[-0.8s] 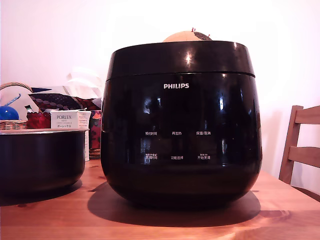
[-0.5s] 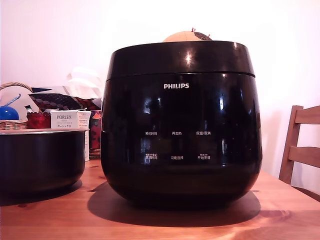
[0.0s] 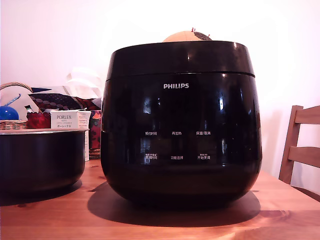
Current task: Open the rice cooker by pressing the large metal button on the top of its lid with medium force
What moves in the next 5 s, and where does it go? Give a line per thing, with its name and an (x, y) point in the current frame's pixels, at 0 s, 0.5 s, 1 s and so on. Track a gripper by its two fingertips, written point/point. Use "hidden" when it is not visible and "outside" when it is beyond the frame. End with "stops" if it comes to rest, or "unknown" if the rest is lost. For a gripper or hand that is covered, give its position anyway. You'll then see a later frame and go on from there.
black robot gripper: outside outside outside outside outside (181, 39)/(179, 40) (186, 43)/(183, 44) (188, 44)/(185, 45) (187, 45)/(184, 46) (188, 45)/(185, 46) (174, 31)/(171, 31)

